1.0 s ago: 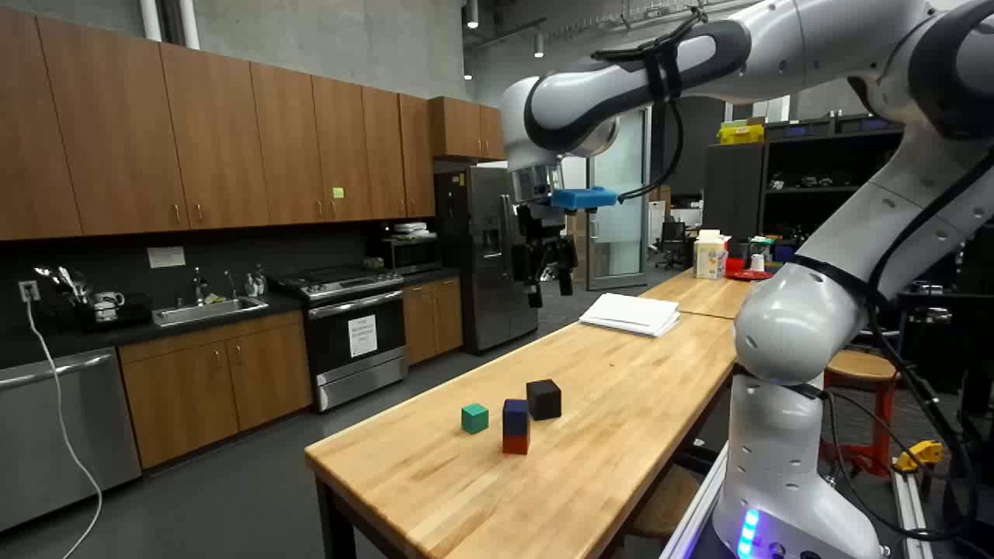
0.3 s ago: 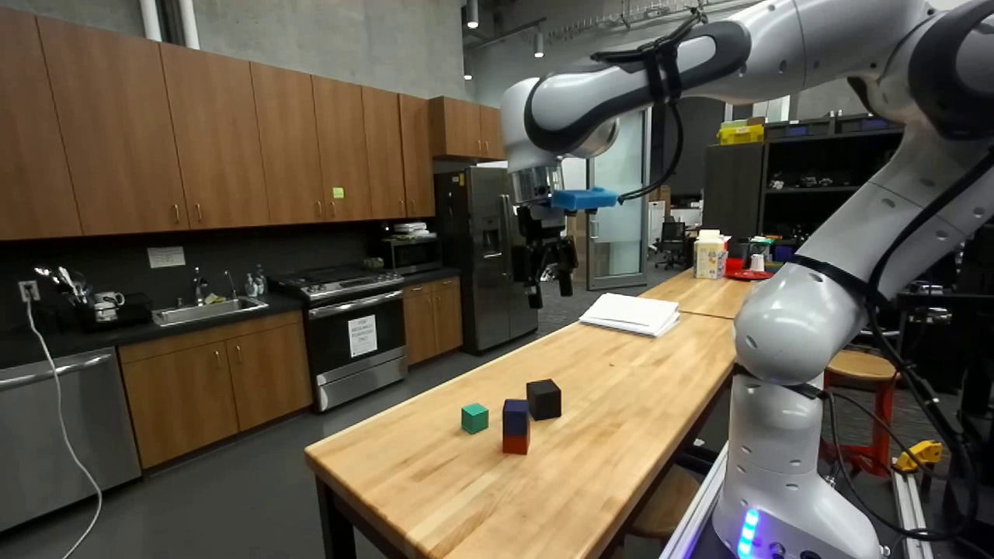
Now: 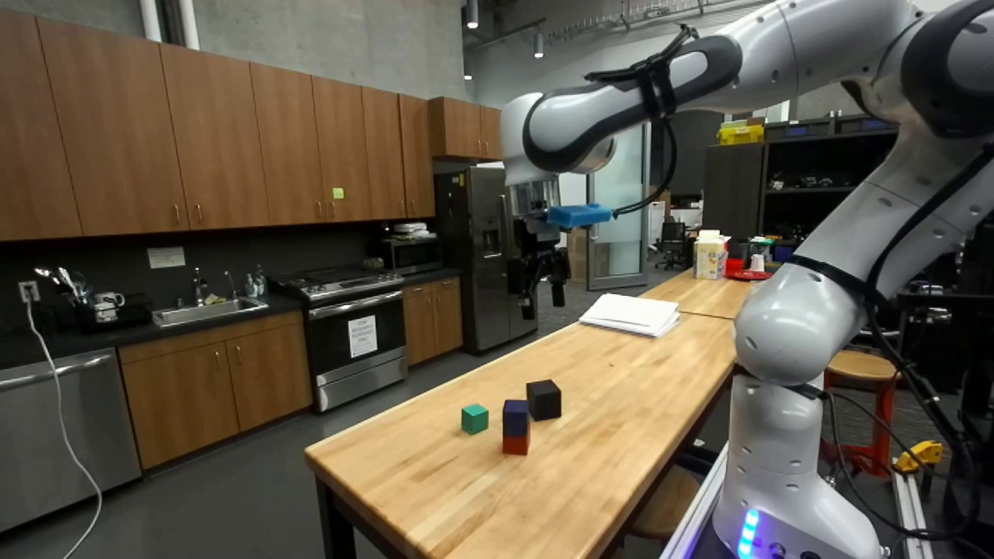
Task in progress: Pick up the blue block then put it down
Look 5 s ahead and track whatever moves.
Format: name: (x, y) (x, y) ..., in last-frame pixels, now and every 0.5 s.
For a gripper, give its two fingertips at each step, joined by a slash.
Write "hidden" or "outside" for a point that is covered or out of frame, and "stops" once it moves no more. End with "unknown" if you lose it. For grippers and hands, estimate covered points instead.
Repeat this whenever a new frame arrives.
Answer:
dark blue block: (516, 416) (516, 416) (516, 416) (516, 416) (516, 416) (515, 416) (512, 411) (511, 400) (511, 390) (516, 395) (522, 406)
gripper: (558, 308)/(530, 320) (549, 338)/(527, 355) (537, 359)/(523, 378) (530, 382)/(521, 402) (524, 399)/(519, 419) (518, 410)/(515, 427) (512, 407)/(510, 419) (516, 390)/(513, 401) (514, 382)/(511, 393) (517, 390)/(514, 403) (522, 399)/(519, 412)

